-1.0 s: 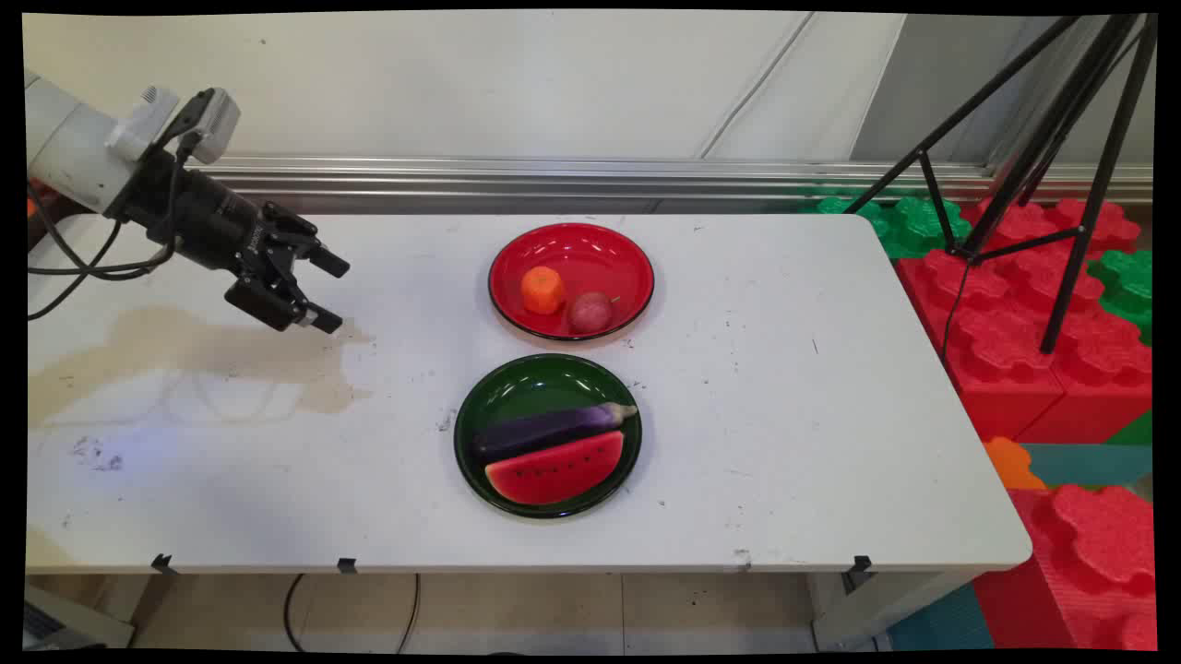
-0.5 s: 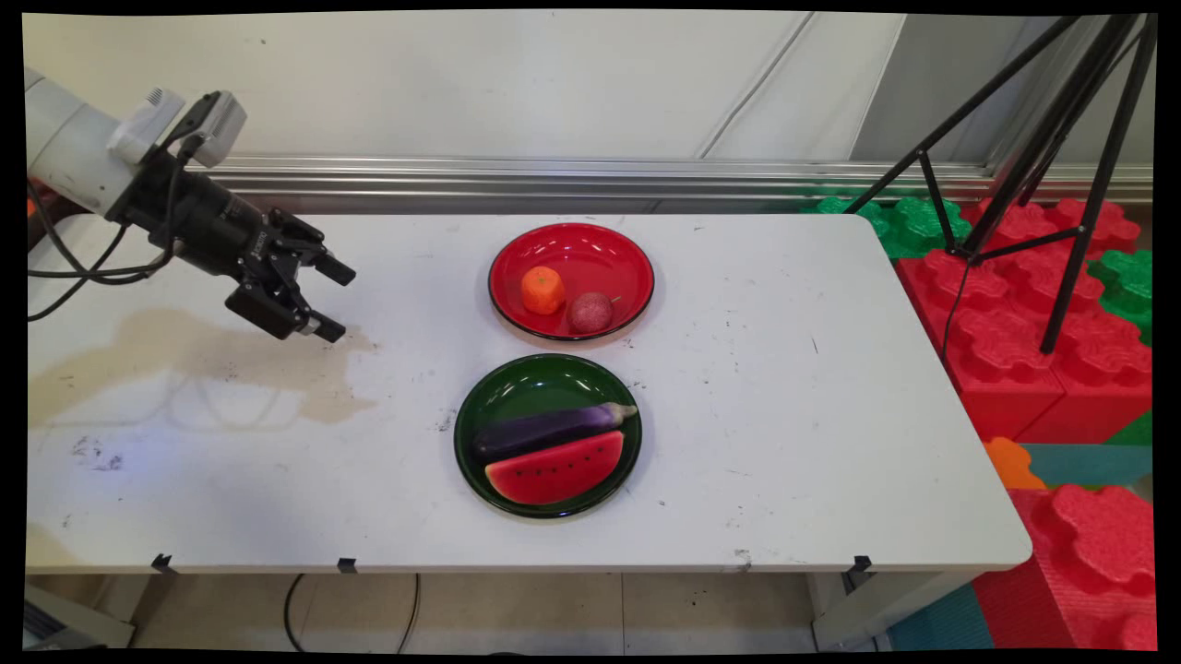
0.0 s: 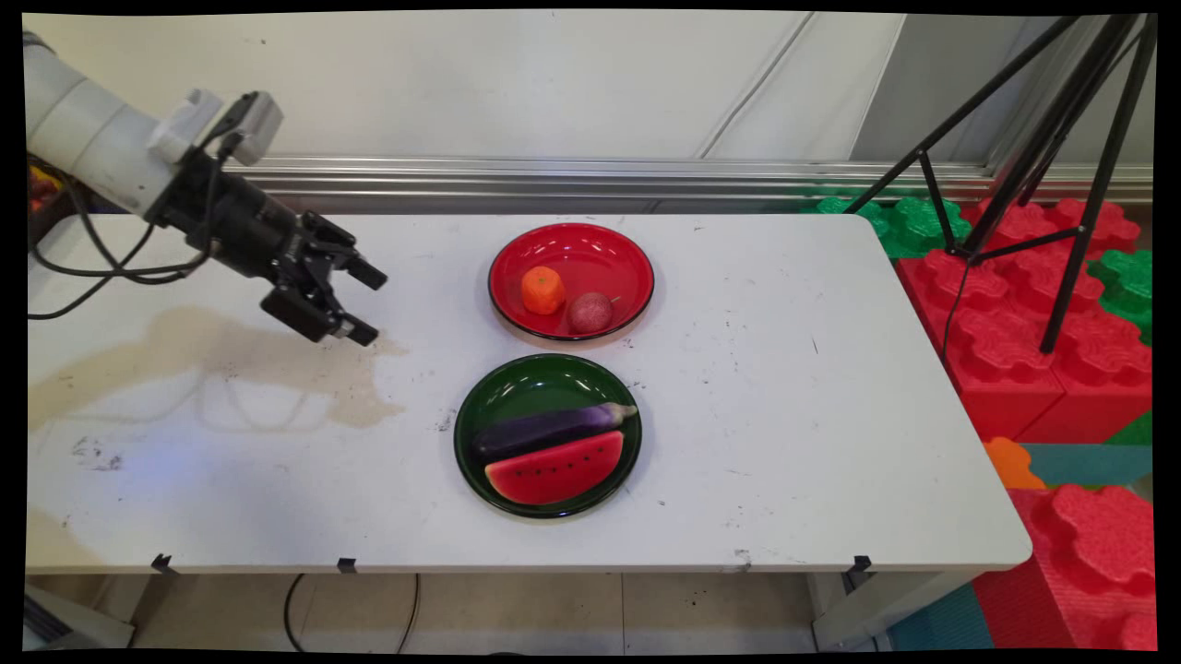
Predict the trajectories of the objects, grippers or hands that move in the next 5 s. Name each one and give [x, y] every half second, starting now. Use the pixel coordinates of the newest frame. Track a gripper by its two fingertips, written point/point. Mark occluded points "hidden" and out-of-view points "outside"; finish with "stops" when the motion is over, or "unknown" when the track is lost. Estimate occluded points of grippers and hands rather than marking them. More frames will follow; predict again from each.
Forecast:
purple eggplant: [550, 430] [550, 430] [550, 430] [550, 430] [550, 430] [550, 429] [550, 425] [547, 411] [542, 403] [521, 383] [472, 358]
black robot gripper: [373, 339]/[384, 282] [426, 368]/[434, 309] [471, 408]/[474, 347] [504, 423]/[500, 364] [520, 431]/[517, 376] [529, 437]/[529, 385] [533, 435]/[533, 391] [531, 421]/[531, 399] [525, 412]/[522, 388] [505, 392]/[502, 367] [458, 368]/[458, 343]

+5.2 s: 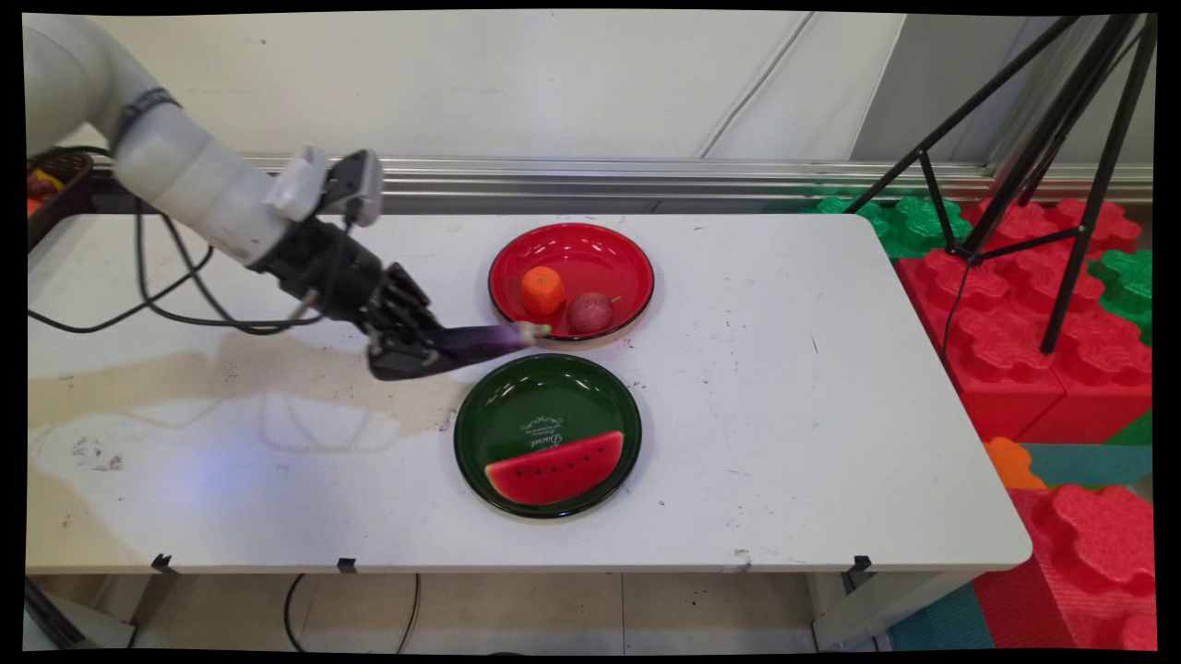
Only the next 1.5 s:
purple eggplant: [452, 349] [378, 359] [338, 374] [337, 394]
black robot gripper: [439, 358]/[441, 334] [363, 366]/[368, 341] [322, 382]/[329, 356] [319, 394]/[334, 370]

